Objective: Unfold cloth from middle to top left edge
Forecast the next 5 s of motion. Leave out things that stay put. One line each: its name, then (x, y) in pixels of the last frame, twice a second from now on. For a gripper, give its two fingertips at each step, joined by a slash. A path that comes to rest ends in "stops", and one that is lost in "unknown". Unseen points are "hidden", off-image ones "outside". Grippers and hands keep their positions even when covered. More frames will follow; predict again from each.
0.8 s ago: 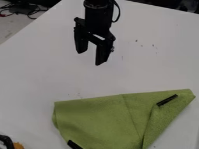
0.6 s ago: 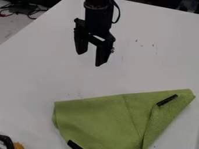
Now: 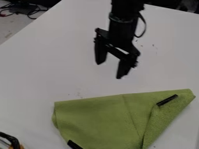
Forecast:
green cloth with black tape: (118, 120) (118, 120) (118, 120) (118, 120) (118, 120) (118, 120) (118, 119) (117, 115) (115, 101) (112, 89) (112, 90)
black robot gripper: (100, 63)/(120, 77) (136, 77)/(157, 94) (152, 88)/(173, 105) (153, 91)/(173, 110) (156, 95)/(174, 112) (162, 107)/(170, 113) (162, 102)/(167, 104) (156, 88)/(160, 89) (132, 57)/(136, 59) (110, 31)/(113, 34) (111, 33)/(112, 36)

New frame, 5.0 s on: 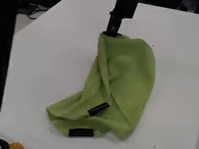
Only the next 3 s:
green cloth with black tape: (112, 90) (111, 94) (109, 95) stops
black robot gripper: (111, 33)/(112, 36) (114, 42)/(113, 45) (106, 45)/(106, 49) (107, 35)/(107, 42) (104, 40)/(111, 52) (113, 53)/(128, 69) (132, 63)/(155, 81)

